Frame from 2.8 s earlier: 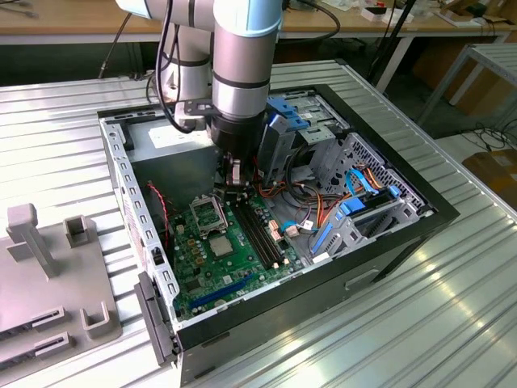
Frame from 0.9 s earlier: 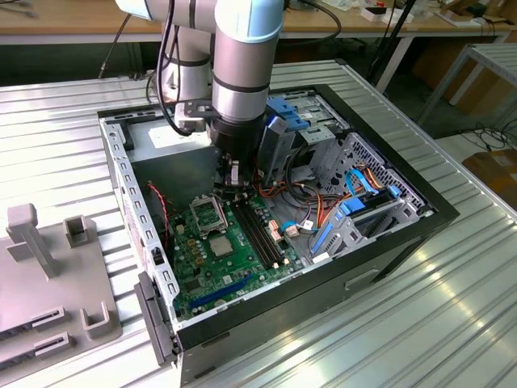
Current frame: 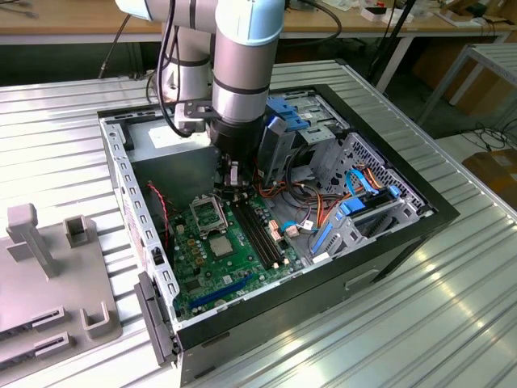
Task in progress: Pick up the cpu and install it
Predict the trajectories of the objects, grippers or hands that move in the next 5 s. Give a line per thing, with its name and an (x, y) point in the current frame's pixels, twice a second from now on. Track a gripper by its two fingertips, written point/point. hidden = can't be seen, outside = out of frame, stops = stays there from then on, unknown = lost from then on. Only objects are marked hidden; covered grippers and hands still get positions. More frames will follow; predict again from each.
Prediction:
gripper: (228, 196)/(228, 197) (228, 196)/(228, 196) (229, 193)/(229, 193) (230, 196)/(230, 196) (231, 198)/(231, 198) (231, 200)/(231, 200) (230, 200)/(230, 201) (233, 204)/(233, 205) (235, 208)/(235, 208) stops

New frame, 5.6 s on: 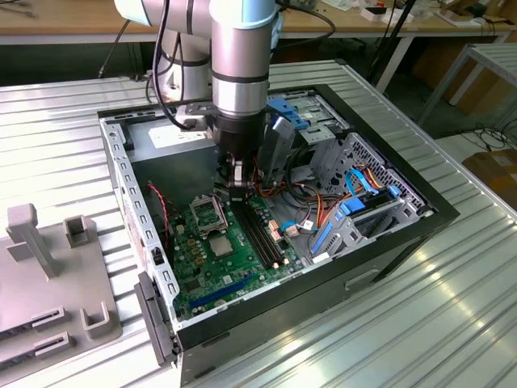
gripper: (237, 208)/(237, 208) (236, 207)/(236, 207) (234, 205)/(234, 205) (232, 201)/(232, 202) (230, 197)/(230, 198) (229, 196)/(229, 196) (229, 196)/(229, 197) (229, 197)/(229, 197) (227, 194)/(227, 194) stops

